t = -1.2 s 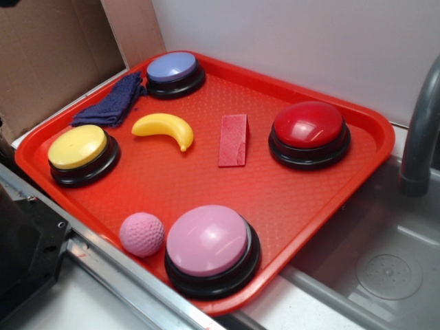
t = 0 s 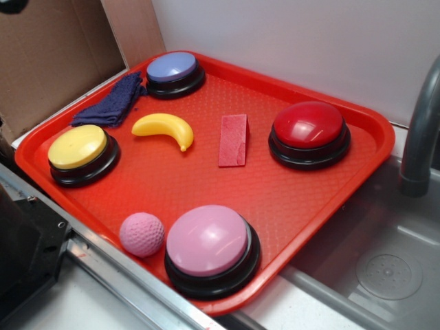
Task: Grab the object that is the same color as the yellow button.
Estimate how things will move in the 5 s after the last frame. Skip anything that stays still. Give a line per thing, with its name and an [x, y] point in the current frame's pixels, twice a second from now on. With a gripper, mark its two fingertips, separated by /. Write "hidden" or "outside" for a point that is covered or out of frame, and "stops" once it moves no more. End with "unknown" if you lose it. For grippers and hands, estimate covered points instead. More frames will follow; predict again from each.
yellow toy banana: [165, 129] [165, 129] [165, 129] [165, 129] [165, 129] [165, 129] [165, 129] [165, 129] [162, 117] [153, 88] [144, 59]
robot's right gripper: outside/[22, 6] outside outside [168, 57]/[169, 106] [124, 62]/[109, 105] [133, 86]/[126, 120] [152, 100]/[148, 130] [155, 115]/[152, 143] [159, 126]/[157, 148] [158, 128]/[158, 146] [115, 69]/[133, 83]

